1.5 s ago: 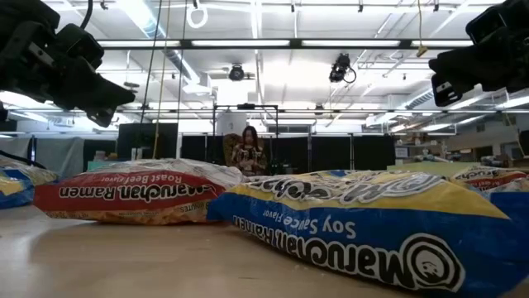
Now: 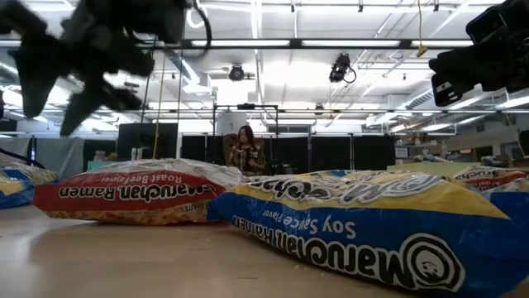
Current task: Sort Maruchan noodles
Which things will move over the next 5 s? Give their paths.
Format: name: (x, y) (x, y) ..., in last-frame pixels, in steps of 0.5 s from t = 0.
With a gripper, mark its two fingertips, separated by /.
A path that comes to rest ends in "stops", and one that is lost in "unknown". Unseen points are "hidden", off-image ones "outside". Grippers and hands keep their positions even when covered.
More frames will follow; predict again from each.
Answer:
blue and yellow soy sauce ramen packet: (13, 184) (12, 184) (11, 180) (31, 142) (43, 82) hidden hidden hidden hidden hidden hidden
robot's left gripper: (63, 139)/(28, 123) (58, 179)/(8, 164) (7, 194)/outside (65, 110)/(62, 109) outside outside outside outside outside outside (160, 7)/outside
robot's right gripper: (436, 61)/(428, 66) (436, 61)/(428, 66) (436, 61)/(428, 66) (436, 61)/(428, 66) (436, 61)/(428, 66) (429, 52)/(422, 58) (426, 43)/(420, 49) (422, 30)/(418, 40) (422, 30)/(418, 40) (421, 18)/(418, 27) (388, 20)/(386, 29)

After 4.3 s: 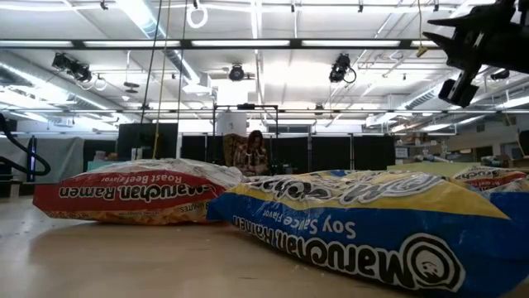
blue and yellow soy sauce ramen packet: (379, 228) (379, 228) (379, 228) (379, 228) (379, 228) (379, 228) (376, 228) (352, 124) hidden hidden hidden
robot's left gripper: outside outside outside outside (501, 1)/outside (493, 144)/outside (497, 199)/(507, 209) outside outside outside outside
robot's right gripper: (426, 24)/(422, 34) (402, 19)/(400, 27) outside outside outside outside outside outside outside outside outside

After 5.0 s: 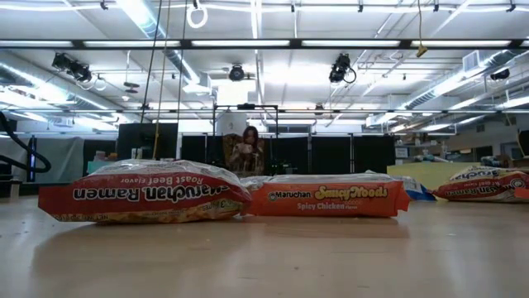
blue and yellow soy sauce ramen packet: (395, 187) (395, 187) (395, 187) (395, 187) (395, 187) (395, 187) (395, 187) (393, 187) (364, 185) (299, 102) (291, 61)
robot's left gripper: outside outside outside outside outside outside (191, 2)/outside outside outside outside outside
robot's right gripper: outside outside outside outside outside (389, 87)/(388, 87) (416, 169)/(407, 159) (420, 200)/(409, 187) (383, 193)/(382, 193) (306, 66)/(307, 66) outside

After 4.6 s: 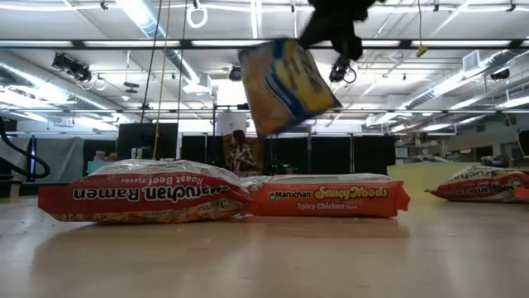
blue and yellow soy sauce ramen packet: (286, 85) (292, 55) (298, 24) (284, 14) hidden hidden hidden hidden hidden hidden hidden
robot's left gripper: outside outside outside outside outside outside outside outside outside outside (215, 63)/(225, 57)
robot's right gripper: (298, 42)/(298, 42) outside outside outside outside outside outside outside outside outside outside

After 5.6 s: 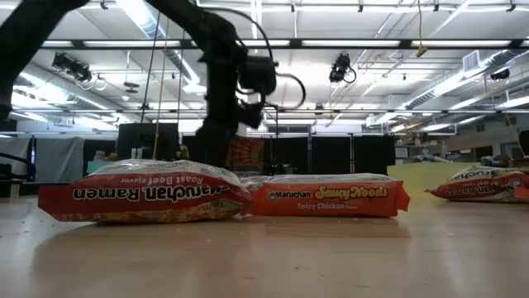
blue and yellow soy sauce ramen packet: hidden hidden hidden (192, 85) hidden hidden hidden (11, 33) (10, 33) (10, 33) (5, 30)
robot's left gripper: (224, 161)/(218, 170) (211, 175)/(208, 185) (209, 161)/(209, 161) (165, 14)/(166, 13) outside outside outside outside outside outside outside
robot's right gripper: outside (357, 12)/(361, 16) (351, 20)/(357, 23) (345, 14)/(346, 20) outside outside outside outside outside outside outside

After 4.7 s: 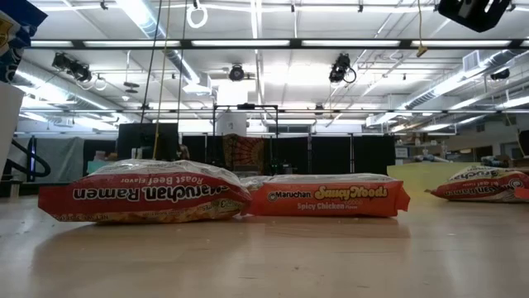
white bin: (7, 128) (3, 118) hidden hidden hidden hidden hidden hidden hidden hidden hidden
robot's left gripper: outside outside outside outside outside outside outside outside outside (109, 77)/(115, 76) (145, 153)/(158, 157)
robot's right gripper: outside outside outside outside outside outside outside outside/(367, 3) outside/(373, 18) (359, 46)/(356, 56) (352, 73)/(347, 74)

